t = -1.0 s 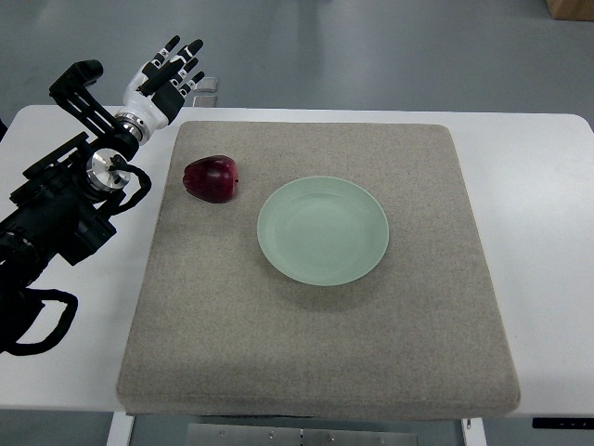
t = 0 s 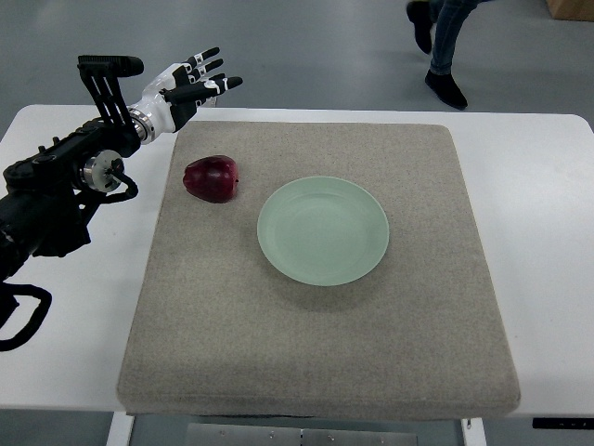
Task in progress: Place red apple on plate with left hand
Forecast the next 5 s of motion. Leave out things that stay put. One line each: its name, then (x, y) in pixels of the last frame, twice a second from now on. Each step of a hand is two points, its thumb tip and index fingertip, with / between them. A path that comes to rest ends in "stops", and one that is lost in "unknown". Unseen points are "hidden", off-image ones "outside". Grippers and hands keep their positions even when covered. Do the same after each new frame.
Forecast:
red apple: (212, 178) (212, 178) (212, 178) (212, 178) (212, 178) (212, 178) (212, 178) (211, 180) (219, 174) (272, 163) (308, 194)
black and white robot hand: (240, 81)/(217, 50) (235, 143)/(244, 79) (214, 174)/(245, 112) (197, 191)/(240, 135) (202, 200)/(245, 146) (207, 206)/(248, 153) (210, 207)/(251, 155) (209, 207)/(243, 170) (217, 201)/(250, 164) (268, 192)/(307, 153) (300, 224)/(345, 186)

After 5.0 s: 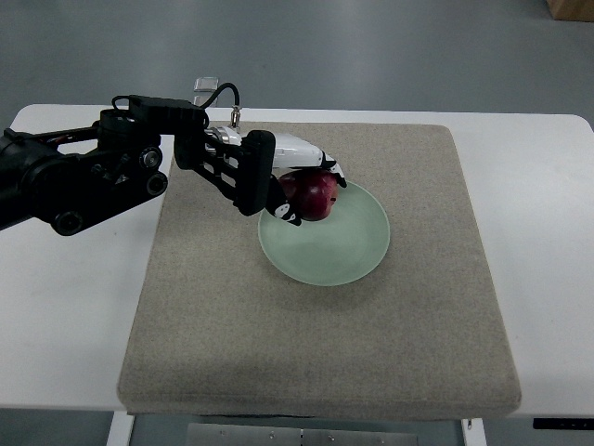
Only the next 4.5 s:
red apple: (308, 194) (322, 210) (335, 226) (334, 230) stops
black and white robot hand: (300, 224)/(345, 186) (307, 237)/(356, 196) (314, 250)/(366, 206) (303, 236)/(353, 190) (257, 173)/(289, 113) (238, 95)/(228, 29) (200, 40)/(162, 10) (200, 18)/(168, 9) (205, 15)/(179, 7) (204, 19)/(180, 10)

